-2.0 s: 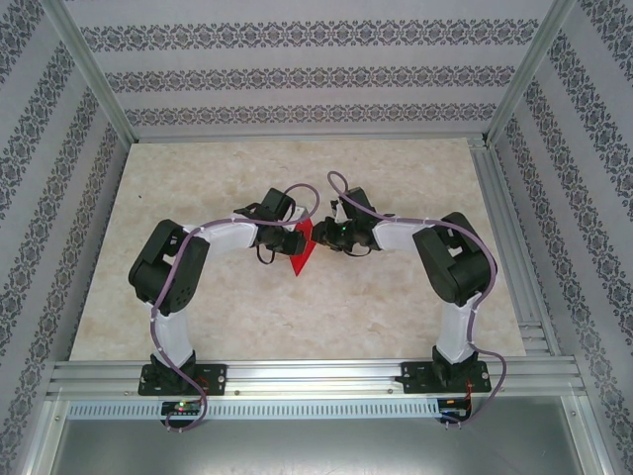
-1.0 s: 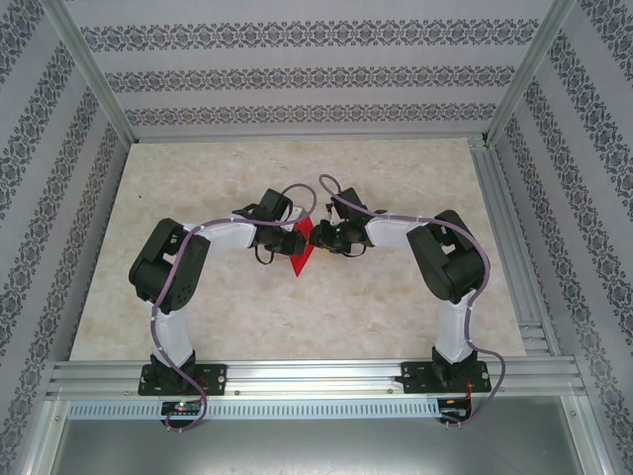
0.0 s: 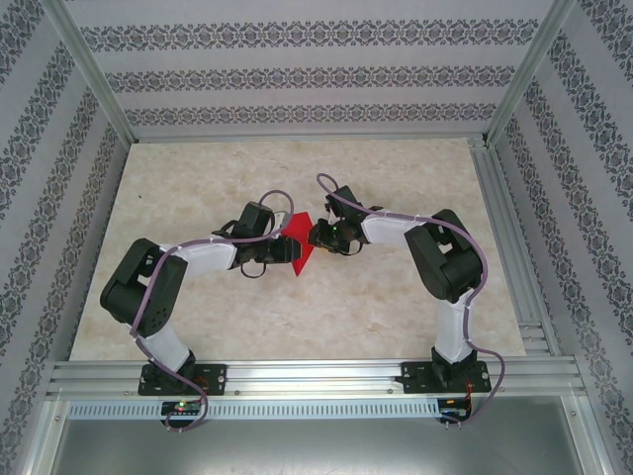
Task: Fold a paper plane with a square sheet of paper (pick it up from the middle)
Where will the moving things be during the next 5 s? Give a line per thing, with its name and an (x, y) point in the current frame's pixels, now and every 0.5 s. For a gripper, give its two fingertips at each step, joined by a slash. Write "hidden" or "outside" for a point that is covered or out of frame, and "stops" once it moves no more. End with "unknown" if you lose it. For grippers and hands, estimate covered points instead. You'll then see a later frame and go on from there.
robot's right gripper: (307, 246)/(315, 249) (306, 245)/(314, 248) (304, 240)/(312, 243) (304, 243)/(307, 245) (302, 251)/(304, 252) (303, 253)/(305, 253) (304, 254)/(306, 255) (303, 260)/(304, 260) (302, 261)/(304, 261) (299, 267)/(300, 268) (298, 272)/(299, 273)

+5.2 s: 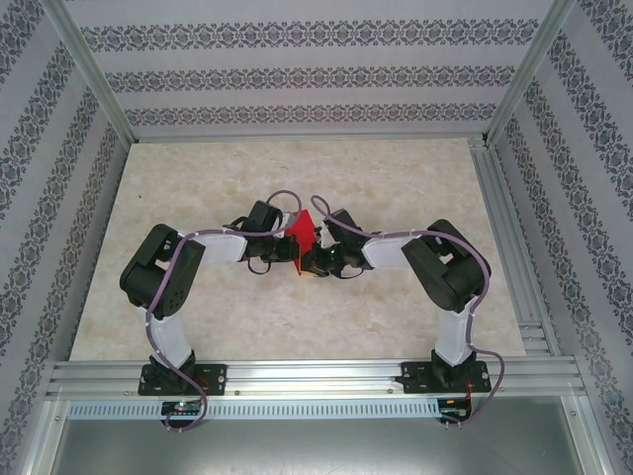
robot's left gripper: (290, 247)/(290, 247) (290, 247)/(290, 247) (290, 247)/(290, 247) (290, 247)/(290, 247) (281, 232)/(289, 232) (295, 249)/(297, 249) (296, 253)/(298, 253) (295, 259)/(297, 259) stops
robot's right gripper: (297, 273)/(299, 274) (298, 268)/(300, 269) (303, 243)/(304, 244) (305, 251)/(307, 251) (306, 251)/(307, 252) (305, 251)/(307, 252) (304, 251)/(307, 252) (304, 251)/(307, 252) (304, 249)/(306, 250) (302, 252)/(303, 252) (308, 240)/(309, 240)

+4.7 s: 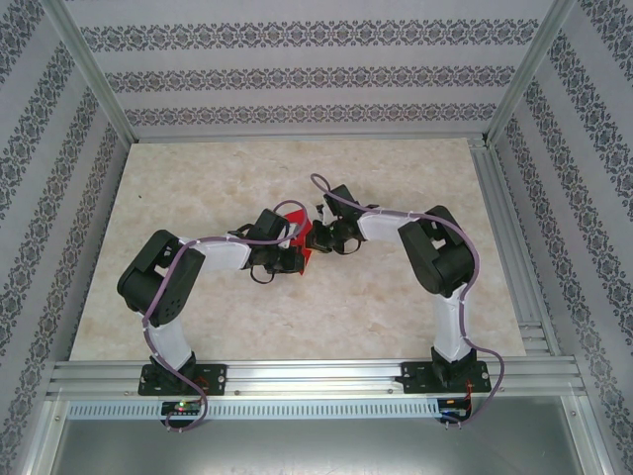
robot's left gripper: (295, 260)/(296, 260) (295, 260)/(296, 260) (295, 260)/(295, 260) (295, 260)/(296, 260) (298, 265)/(299, 265) (299, 267)/(300, 267) (299, 267)/(299, 267) (299, 269)/(299, 269) (296, 282)/(297, 282) (279, 265)/(285, 265) (274, 255)/(288, 252)
robot's right gripper: (304, 249)/(305, 249) (312, 233)/(313, 234) (306, 244)/(308, 244) (301, 250)/(303, 250) (301, 251)/(303, 252) (301, 252)/(303, 252) (302, 251)/(303, 252) (303, 252)/(304, 252) (304, 248)/(306, 249) (307, 241)/(309, 242) (299, 215)/(303, 216)

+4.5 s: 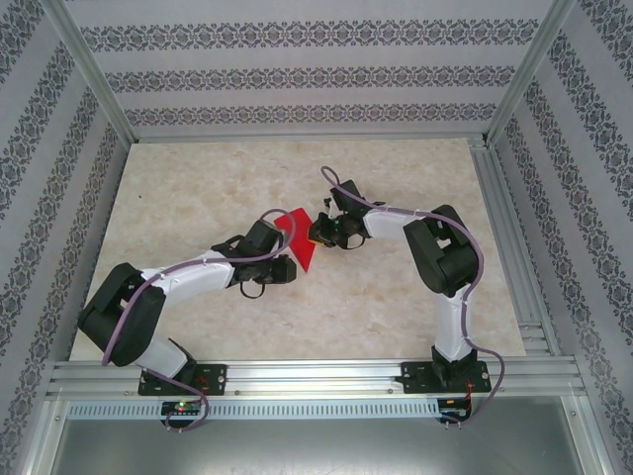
red folded paper: (297, 234) (298, 234) (300, 234) (306, 233) (316, 236) (318, 236) (324, 241) (331, 246) (325, 246) stops
robot's left gripper: (279, 265)/(285, 265) (274, 255)/(288, 252) (266, 251)/(288, 245) (267, 252)/(289, 245) (273, 251)/(295, 246) (275, 251)/(295, 247) (290, 253)/(310, 255) (300, 239)/(317, 242) (297, 236)/(313, 237) (295, 233)/(310, 233) (293, 233)/(307, 232)
robot's right gripper: (307, 241)/(309, 242) (299, 215)/(303, 216) (299, 217)/(304, 218) (314, 221)/(319, 222) (329, 235)/(336, 237) (309, 220)/(319, 222) (323, 235)/(332, 238) (333, 227)/(349, 235) (347, 238)/(362, 249) (329, 239)/(339, 252) (336, 240)/(348, 253)

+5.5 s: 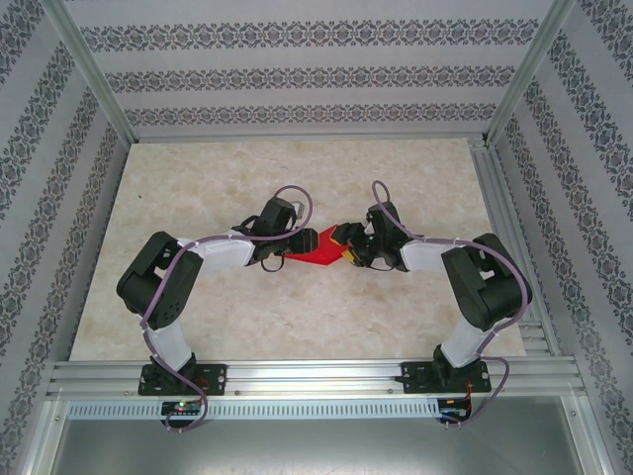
red folded paper: (322, 246) (320, 246) (327, 244) (326, 242) (330, 245) (331, 246) (333, 248) (339, 251) (340, 255) (334, 254) (334, 250)
robot's left gripper: (293, 233)/(307, 232) (289, 232)/(304, 232) (274, 224)/(303, 231) (280, 228)/(305, 248) (295, 237)/(306, 259) (300, 229)/(307, 243) (304, 235)/(306, 240) (314, 243)/(314, 244) (317, 251)/(318, 252) (317, 247)/(317, 248) (316, 244)/(316, 244)
robot's right gripper: (329, 242)/(339, 254) (325, 247)/(326, 248) (335, 249)/(335, 249) (333, 239)/(333, 239) (330, 242)/(330, 242) (329, 242)/(329, 242) (330, 234)/(336, 244) (345, 225)/(355, 237) (348, 232)/(359, 243) (338, 244)/(351, 251) (327, 245)/(340, 253)

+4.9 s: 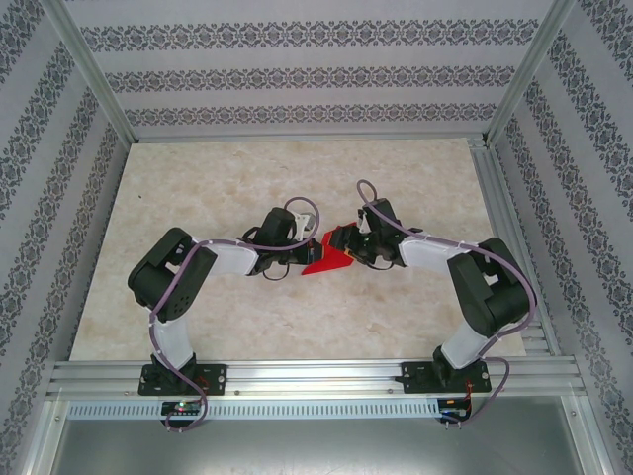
robot's left gripper: (316, 244)/(316, 244) (315, 247)/(317, 247) (309, 245)/(319, 245) (303, 238)/(315, 238) (304, 245)/(315, 246) (307, 251)/(311, 251) (312, 254)/(313, 254) (314, 252)/(316, 252) (315, 255)/(317, 254) (304, 248)/(313, 246) (317, 246)/(323, 245)

